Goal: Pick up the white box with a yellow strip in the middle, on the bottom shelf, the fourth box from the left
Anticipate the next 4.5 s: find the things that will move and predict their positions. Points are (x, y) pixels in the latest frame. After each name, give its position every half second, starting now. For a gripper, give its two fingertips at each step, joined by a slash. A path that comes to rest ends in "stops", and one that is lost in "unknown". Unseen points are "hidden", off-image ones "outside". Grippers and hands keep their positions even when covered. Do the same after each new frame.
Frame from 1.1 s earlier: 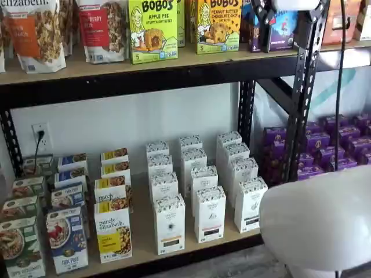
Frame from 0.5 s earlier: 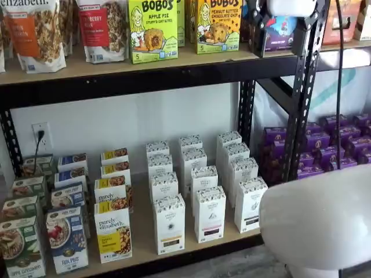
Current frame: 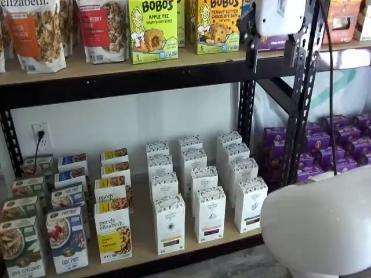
gripper: (252, 68)/(286, 63) (241, 83)/(274, 78) (230, 110)/(261, 103) (218, 135)/(247, 127) (211, 156)/(239, 149) (206, 165)/(233, 157) (198, 174)/(223, 167) (191, 185)/(215, 179) (181, 188)/(205, 183) (175, 188)/(198, 183)

